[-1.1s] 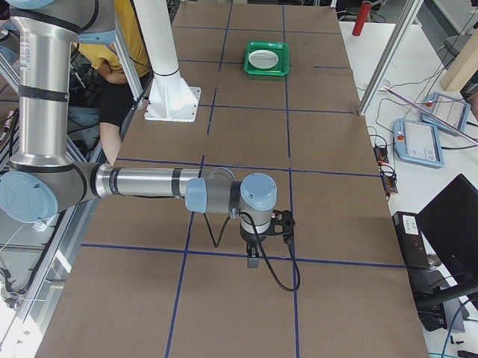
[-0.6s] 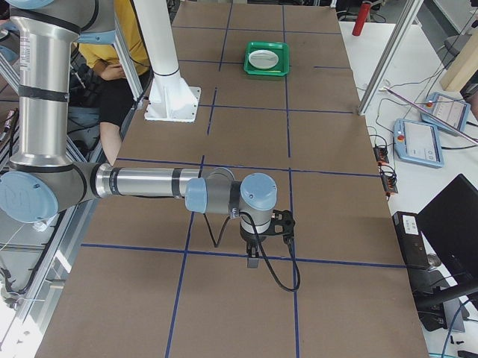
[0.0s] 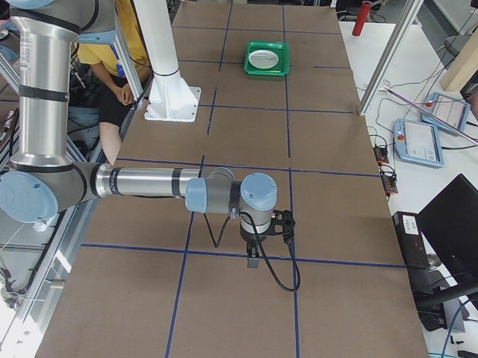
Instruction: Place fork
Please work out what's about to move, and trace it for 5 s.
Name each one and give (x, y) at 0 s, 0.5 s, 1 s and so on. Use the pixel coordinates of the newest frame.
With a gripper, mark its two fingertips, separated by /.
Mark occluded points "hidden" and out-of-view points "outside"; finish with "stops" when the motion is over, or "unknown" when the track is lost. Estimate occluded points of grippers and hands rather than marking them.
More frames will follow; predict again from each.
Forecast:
pale plastic fork: (264, 58) (264, 58) (264, 58) (264, 58) (264, 58) (264, 58) (264, 58) (264, 54) (265, 51) (266, 47) (271, 46)
right gripper: outside (270, 22)/(270, 20) (268, 36)/(268, 34) (265, 51)/(266, 49) (265, 58)/(265, 56) (264, 59)/(265, 57) (264, 59)/(264, 58) (265, 55)/(265, 54) (266, 52)/(266, 50) (267, 48)/(267, 46) (272, 47)/(272, 46)

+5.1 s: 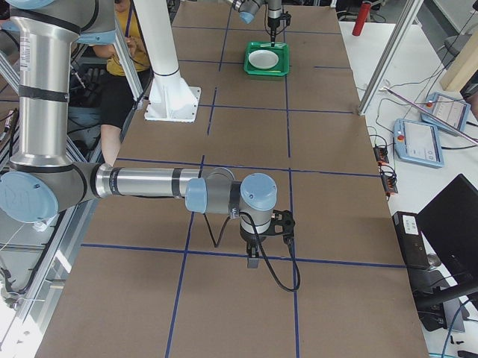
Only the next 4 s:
right gripper: (273, 47)/(273, 46) (272, 48)/(272, 47) (273, 37)/(273, 35) (275, 17)/(275, 15) outside outside outside outside outside

